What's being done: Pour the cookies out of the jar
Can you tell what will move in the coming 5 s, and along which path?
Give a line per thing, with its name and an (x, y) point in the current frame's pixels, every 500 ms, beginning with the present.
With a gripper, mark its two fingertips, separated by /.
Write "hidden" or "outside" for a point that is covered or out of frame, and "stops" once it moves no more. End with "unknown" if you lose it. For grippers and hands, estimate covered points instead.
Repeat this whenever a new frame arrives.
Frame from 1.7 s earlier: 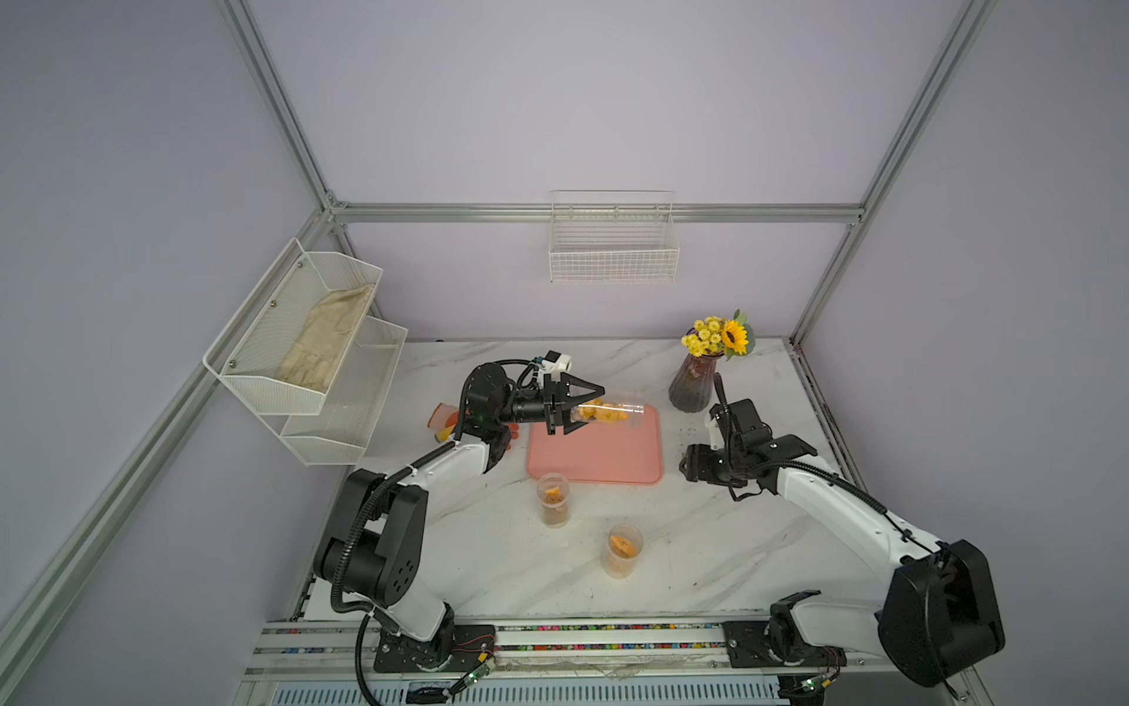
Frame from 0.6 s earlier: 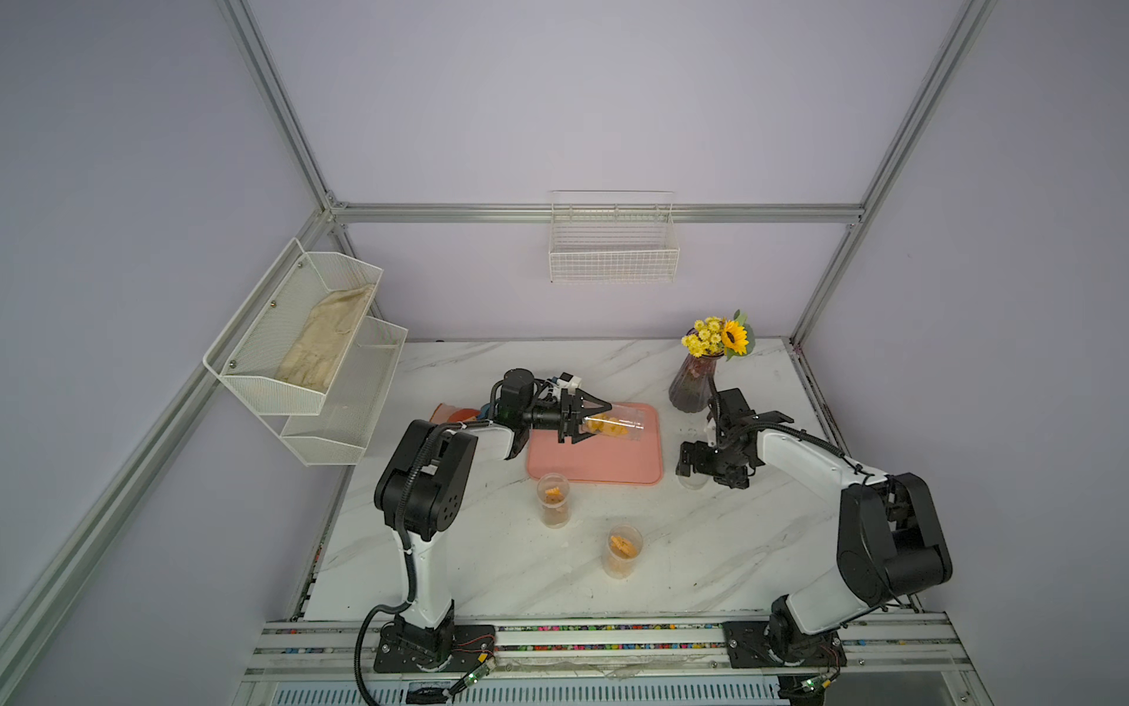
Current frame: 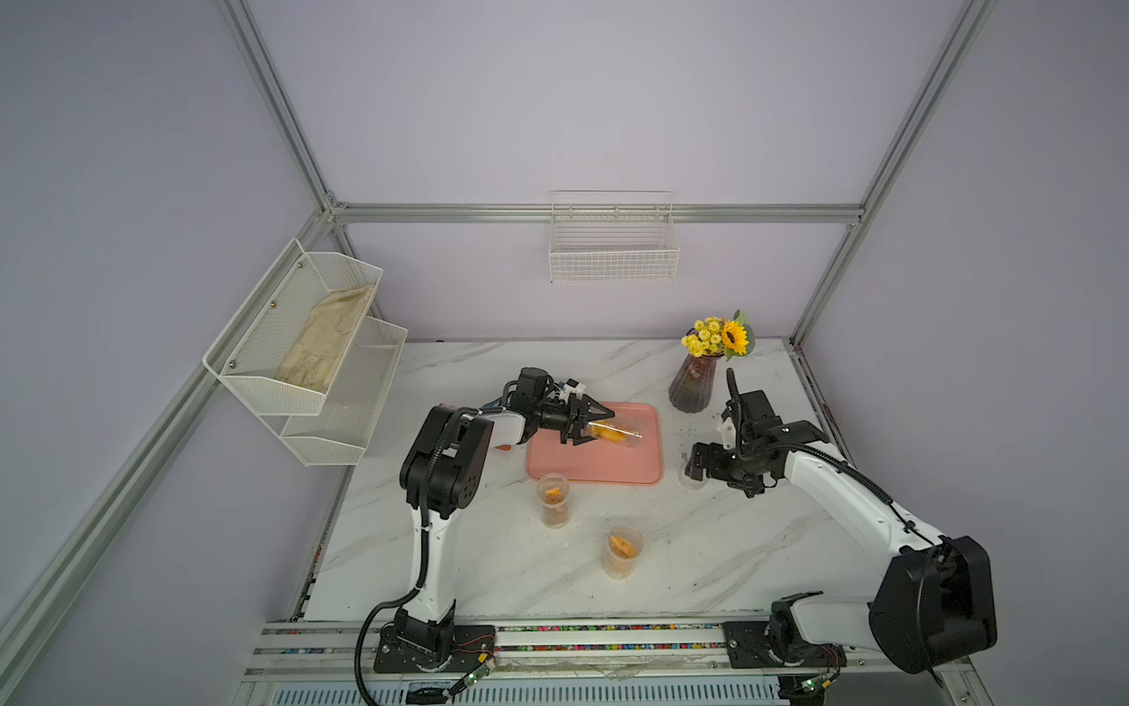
clear plastic jar: (610, 429) (606, 429) (604, 426) (604, 421) (601, 419) (597, 401) (594, 383) (593, 380) stops
batch of round yellow cookies: (607, 434) (609, 435) (612, 434) (622, 433) (632, 438) stops
robot's left gripper: (606, 432)/(613, 415) (600, 434)/(610, 418) (596, 422)/(610, 408) (597, 422)/(615, 411) (592, 420)/(611, 411) (593, 408)/(613, 400) (580, 382)/(596, 370) (579, 377)/(585, 359) (581, 367)/(581, 349) (581, 370)/(580, 352) (589, 375)/(589, 358)
robot's right gripper: (687, 471)/(729, 482) (688, 472)/(730, 483) (688, 470)/(730, 481) (688, 472)/(730, 484) (689, 471)/(730, 484) (687, 468)/(727, 482) (670, 396)/(700, 411) (649, 354)/(655, 375) (627, 348)/(625, 370) (606, 359)/(605, 378) (606, 358)/(605, 374)

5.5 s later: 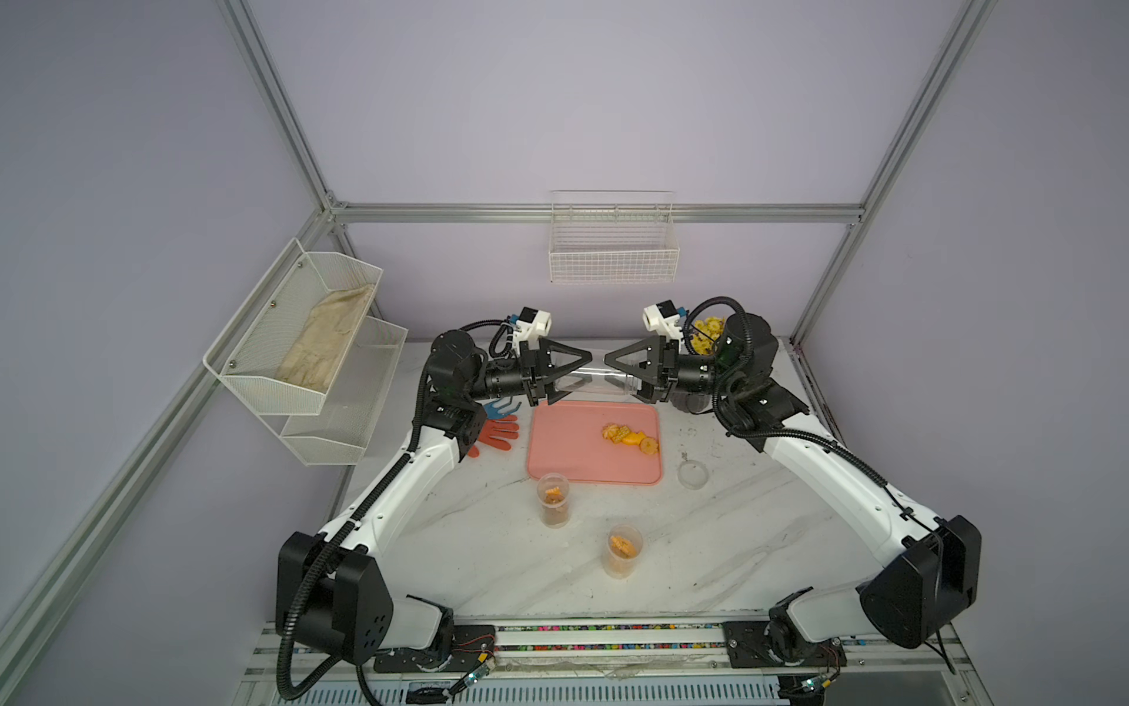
clear plastic jar: (602, 378) (602, 379) (600, 385) (640, 411) (676, 435) (697, 444) (700, 438) (699, 442) (700, 441) (701, 438) hidden
robot's left gripper: (590, 376)/(590, 358) (591, 378)/(591, 360) (590, 385)/(592, 355) (534, 413)/(551, 379) (525, 423)/(545, 390) (521, 423)/(542, 390) (517, 424)/(537, 392) (512, 423)/(533, 391) (512, 424)/(533, 392) (512, 424)/(533, 393) (505, 439)/(529, 409)
robot's right gripper: (606, 360)/(605, 377) (606, 366)/(605, 383) (611, 371)/(610, 387) (660, 384)/(665, 402) (679, 434)/(699, 448) (692, 431)/(715, 441) (692, 425)/(719, 431) (685, 429)/(719, 436) (684, 426)/(723, 435) (708, 391)/(752, 402) (628, 428)/(664, 433)

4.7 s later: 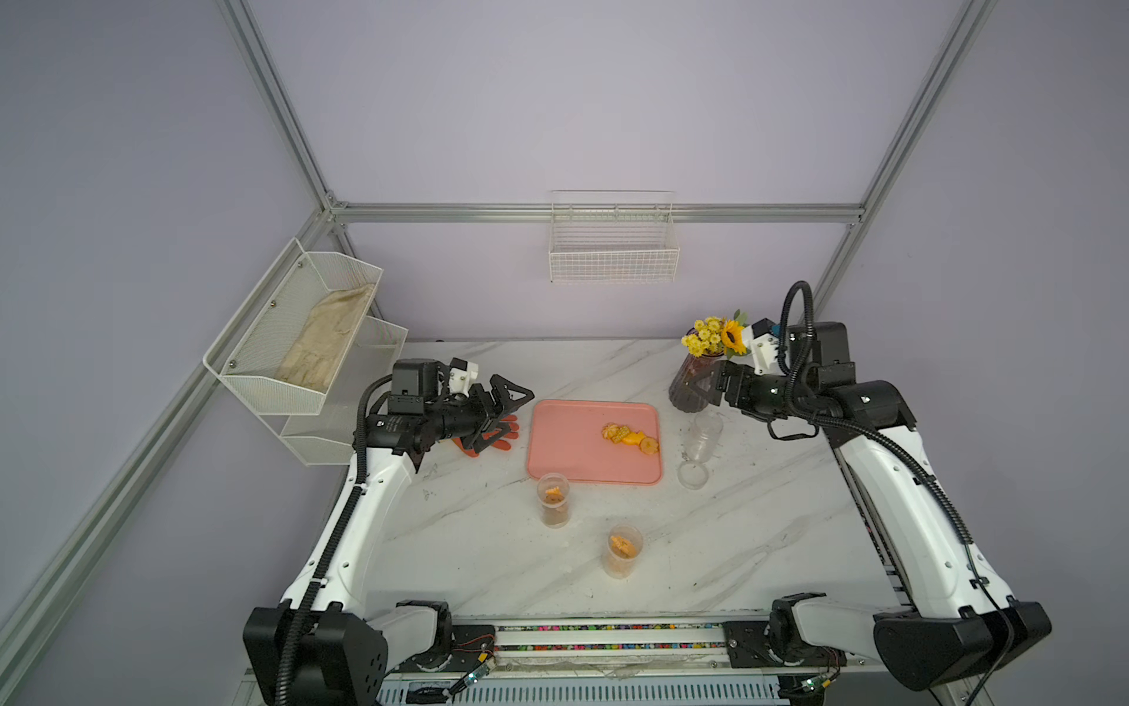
clear plastic jar: (621, 551) (621, 551) (621, 551) (621, 551) (621, 551) (620, 548) (616, 539) (613, 433) (598, 349) (592, 348) (589, 381)
clear round lid: (623, 542) (623, 542) (623, 542) hidden hidden hidden hidden (633, 409) (628, 353) (626, 352) (623, 382)
batch of round yellow cookies: (621, 551) (621, 551) (621, 551) (621, 551) hidden hidden (614, 545) (608, 437) (589, 353) (591, 352) (587, 384)
robot's left gripper: (510, 426)/(532, 395) (501, 447)/(527, 418) (500, 452)/(527, 422) (500, 452)/(527, 422) (500, 452)/(527, 422) (500, 452)/(527, 422) (500, 452)/(527, 422) (507, 446)/(531, 416) (551, 401)/(554, 366) (578, 396)/(577, 360) (582, 398)/(581, 361)
robot's right gripper: (688, 383)/(723, 396) (602, 470)/(642, 465) (597, 536)/(639, 513) (607, 563)/(647, 536) (609, 566)/(642, 544) (612, 564)/(640, 546) (609, 555)/(638, 538) (613, 428)/(638, 432) (608, 348)/(614, 366) (608, 345)/(608, 365) (602, 376)/(603, 396)

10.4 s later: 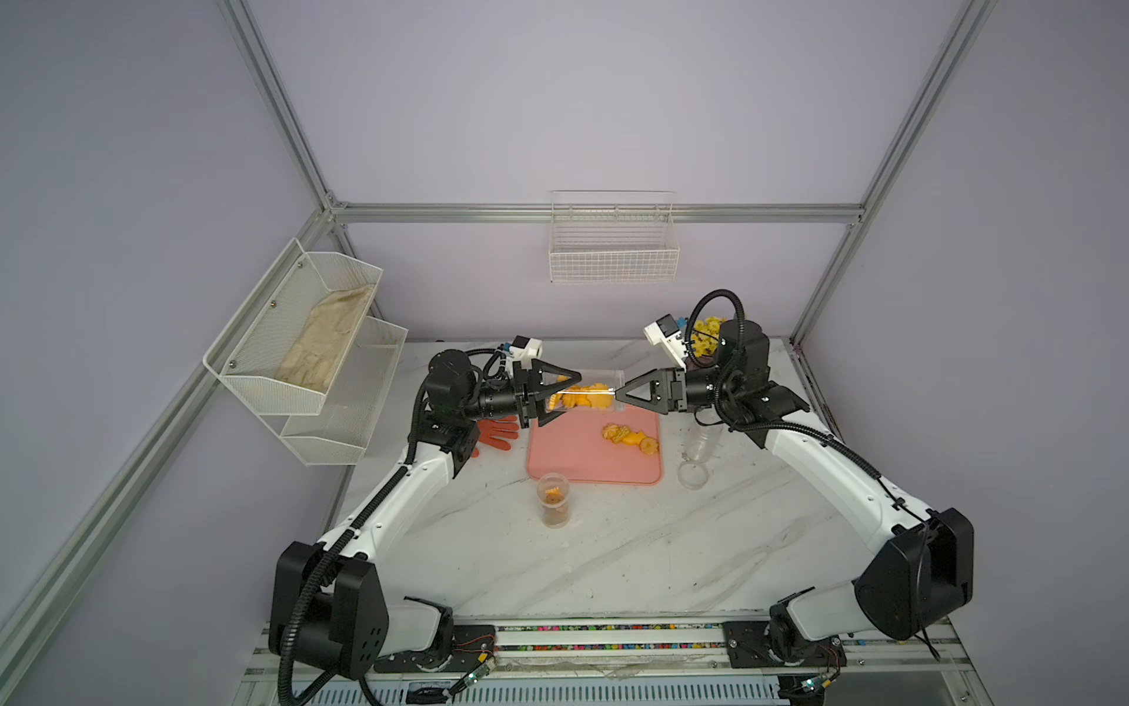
clear plastic jar: (586, 392) (587, 394) (596, 402) (589, 395) (587, 394) (586, 396) (583, 403) (580, 408) (577, 412) (571, 425) (563, 439)
clear round lid: (623, 392) (624, 392) (633, 404) (652, 401) (672, 442) (670, 508) (670, 527) stops
batch of round yellow cookies: (584, 397) (584, 399) (591, 408) (585, 400) (584, 399) (582, 402) (579, 408) (576, 413) (574, 418) (568, 433) (571, 447)
robot's left gripper: (579, 399)/(579, 378) (580, 400)/(580, 379) (587, 407)/(588, 387) (578, 399)/(578, 378) (579, 400)/(579, 378) (578, 401)/(579, 379) (574, 409)/(577, 388) (571, 413)/(575, 392) (570, 415)/(574, 395) (563, 431)/(567, 412) (556, 442)/(562, 423)
robot's right gripper: (616, 396)/(615, 394) (619, 410)/(621, 378) (629, 423)/(634, 384) (650, 420)/(658, 381) (662, 453)/(673, 416) (659, 525)/(665, 494) (662, 535)/(670, 507) (668, 541)/(679, 513) (662, 532)/(680, 498) (645, 485)/(670, 448) (642, 454)/(670, 423)

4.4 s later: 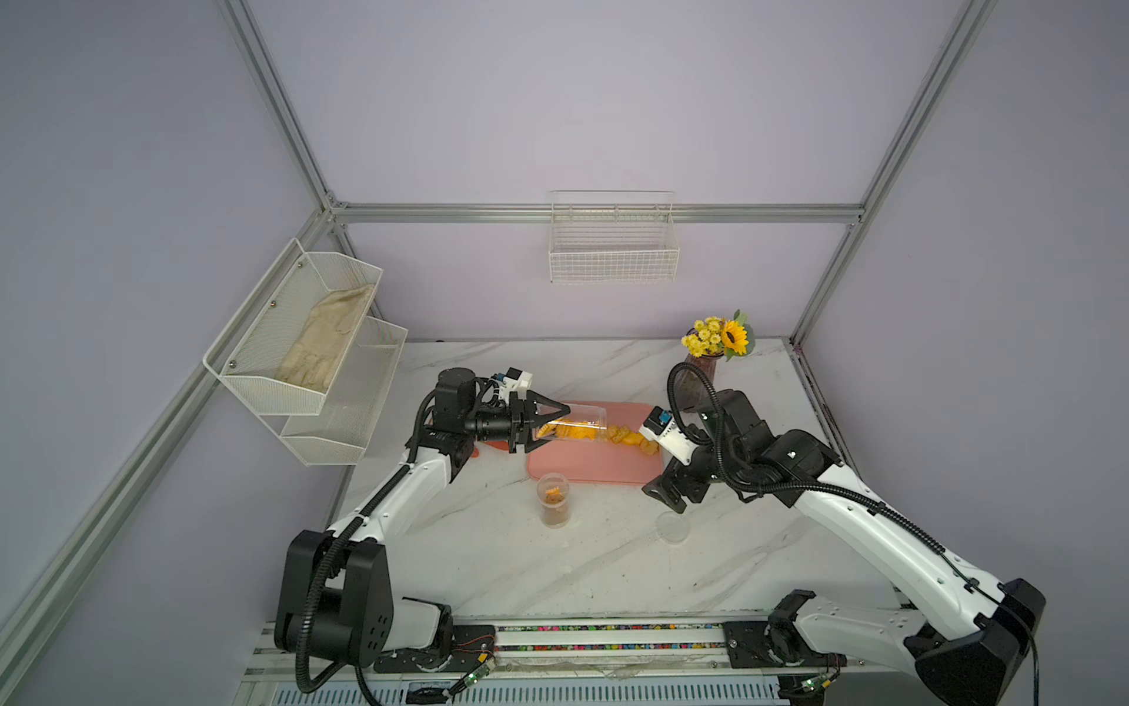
clear plastic jar: (571, 424) (564, 437) (560, 461) (568, 459) (576, 453) (580, 446) (579, 448) (579, 449) (577, 446) (574, 439) (571, 423)
batch of round yellow cookies: (568, 431) (571, 445) (573, 466) (586, 467) (600, 464) (614, 464) stops
robot's left gripper: (564, 429)/(568, 410) (557, 439)/(563, 421) (554, 470)/(563, 451) (556, 461)/(568, 444) (572, 454)/(587, 439) (565, 446)/(584, 434) (565, 446)/(587, 437) (564, 443)/(587, 435) (563, 440)/(586, 432) (561, 431)/(583, 423) (554, 419)/(578, 410)
robot's right gripper: (645, 489)/(669, 451) (644, 453)/(672, 422) (639, 451)/(668, 425) (637, 437)/(670, 420) (641, 424)/(679, 418) (638, 426)/(675, 422) (635, 428)/(672, 425) (634, 428)/(671, 426) (635, 427)/(671, 426) (636, 428)/(673, 427) (651, 408)/(688, 411)

